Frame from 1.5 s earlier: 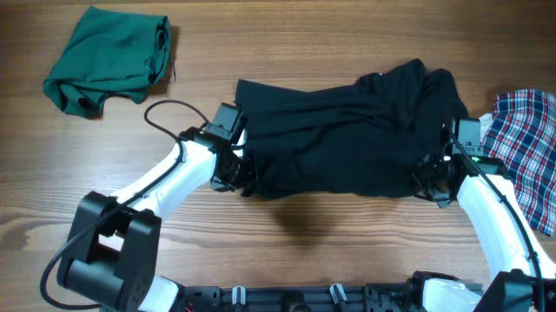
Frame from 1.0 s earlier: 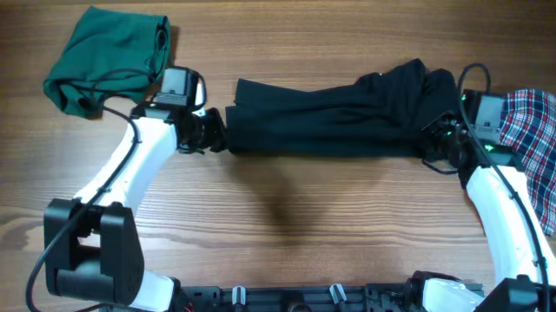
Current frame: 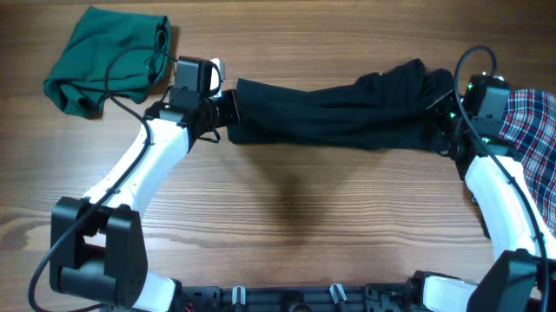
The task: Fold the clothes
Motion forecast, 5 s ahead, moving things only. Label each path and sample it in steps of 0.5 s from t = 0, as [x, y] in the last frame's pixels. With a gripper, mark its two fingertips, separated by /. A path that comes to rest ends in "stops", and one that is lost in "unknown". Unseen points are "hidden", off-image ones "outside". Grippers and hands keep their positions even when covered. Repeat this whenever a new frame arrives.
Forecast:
robot's left gripper: [235, 107]/[235, 107] [234, 111]/[235, 111] [230, 112]/[238, 111] [201, 109]/[224, 101] [215, 113]/[237, 106] [214, 114]/[239, 106] [214, 114]/[239, 106] [217, 122]/[242, 112] [218, 129]/[244, 118] stops
robot's right gripper: [442, 101]/[442, 101] [434, 102]/[436, 104] [421, 87]/[449, 113] [408, 77]/[440, 97] [420, 82]/[452, 106] [478, 67]/[515, 87] [453, 84]/[487, 96] [445, 85]/[478, 98] [444, 87]/[477, 101] [437, 98]/[469, 111] [423, 104]/[451, 114]

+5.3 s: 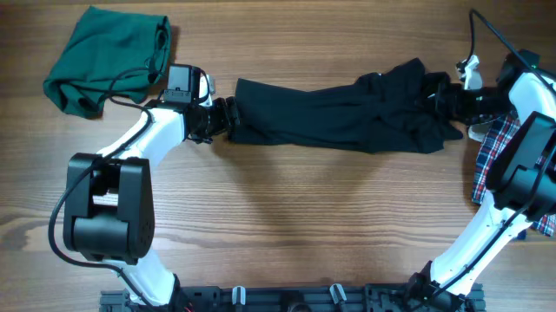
black shirt with white logo: [351, 113] [341, 113] [334, 113] [343, 107] [352, 103] [363, 100] [360, 99] [336, 103] [312, 110] [297, 120] [291, 125]
robot's left gripper: [218, 128]/[244, 116] [218, 128]/[244, 116] [218, 128]/[244, 116] [217, 128]/[244, 116] [210, 128]/[239, 114] [205, 125]/[234, 110] [205, 126]/[234, 111] [205, 126]/[234, 111] [205, 128]/[234, 113] [205, 128]/[234, 113] [201, 125]/[231, 111]
robot's right gripper: [417, 104]/[441, 113] [400, 103]/[421, 108] [400, 107]/[401, 107] [406, 93]/[407, 93] [440, 94]/[441, 95] [468, 76]/[470, 76] [402, 67]/[404, 68] [343, 74]/[345, 75] [301, 97]/[302, 97] [256, 106]/[295, 103] [267, 97]/[306, 98]

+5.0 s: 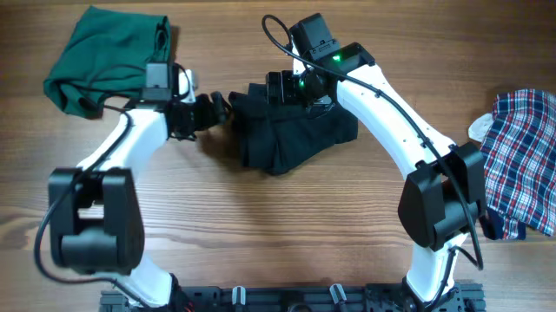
black shirt with white logo: [291, 125] [295, 121] [295, 120] [293, 120] [291, 120] [291, 120] [291, 120] [290, 120] [289, 120] [277, 118] [266, 117]
robot's left gripper: [201, 125]/[231, 111] [242, 112]/[260, 111] [252, 136]/[259, 135] [223, 111]/[237, 109] [201, 126]/[226, 117] [215, 128]/[238, 120] [220, 132]/[242, 124] [225, 131]/[247, 123] [238, 124]/[258, 117] [245, 125]/[255, 121] [247, 126]/[248, 125]
robot's right gripper: [267, 97]/[306, 98] [299, 77]/[336, 84] [330, 70]/[364, 81] [331, 78]/[368, 88] [345, 83]/[381, 86] [337, 92]/[366, 95] [333, 103]/[361, 106] [328, 109]/[354, 113] [313, 110]/[338, 112] [314, 112]/[321, 113] [294, 107]/[295, 107]

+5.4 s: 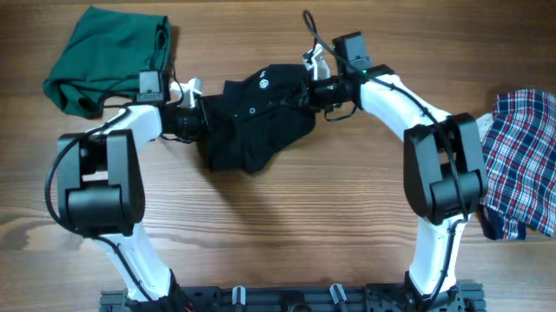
black shirt with white logo: [256, 116] [235, 127] [224, 127] [209, 115] [194, 95] [175, 69] [160, 51] [158, 44] [143, 44] [122, 39] [113, 46]
robot's left gripper: [225, 123]/[226, 122] [206, 130]/[207, 129] [191, 134]/[192, 133] [169, 121]/[169, 120] [154, 89]/[155, 89] [141, 64]/[142, 63] [127, 50]/[128, 49] [142, 33]/[143, 33] [100, 25]/[101, 25] [88, 35]/[90, 35] [66, 34]/[67, 33]
robot's right gripper: [282, 102]/[283, 103] [238, 119]/[264, 125] [330, 89]/[356, 108] [333, 87]/[360, 105] [333, 87]/[360, 105] [334, 94]/[362, 113] [335, 100]/[363, 119] [335, 101]/[363, 119] [335, 102]/[363, 121] [334, 105]/[363, 123] [334, 107]/[363, 126]

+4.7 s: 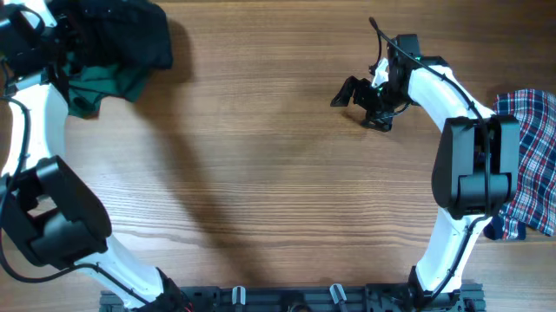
black shirt with white logo: [114, 34] [112, 49] [109, 56] [106, 62] stops
robot's left gripper: [70, 13]/[71, 13] [66, 54]/[68, 54] [46, 61]/[72, 50] [62, 16]/[86, 9] [122, 60]/[138, 55] [93, 39]/[111, 32] [89, 88]/[103, 80] [77, 18]/[95, 12] [113, 50]/[130, 44] outside [58, 22]/[103, 5]
robot's right gripper: [334, 105]/[363, 124] [334, 108]/[363, 126] [334, 110]/[363, 128] [334, 110]/[363, 128] [334, 111]/[363, 128] [334, 111]/[363, 128] [334, 111]/[363, 128] [334, 111]/[363, 128] [334, 111]/[363, 128] [365, 96]/[395, 116] [413, 91]/[453, 115]

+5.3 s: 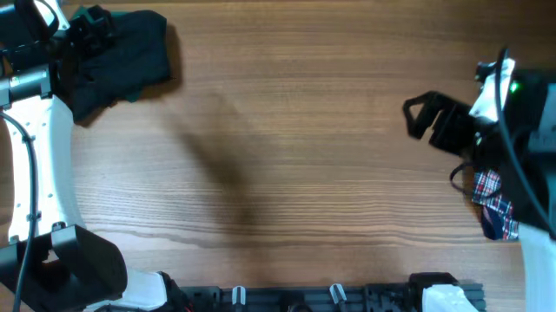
robot's left gripper: [66, 36]/[110, 18] [67, 37]/[110, 20] [67, 37]/[110, 20] [68, 37]/[111, 20] [68, 37]/[111, 20] [68, 37]/[111, 20] [68, 37]/[111, 20] [68, 37]/[111, 20] [69, 38]/[112, 21] [110, 55]/[167, 55] [151, 137]/[200, 146]
robot's right gripper: [405, 106]/[450, 122] [387, 128]/[431, 148] [398, 103]/[449, 107] [396, 137]/[444, 131] [388, 161]/[434, 152] [391, 159]/[438, 147] [381, 165]/[424, 156] stops

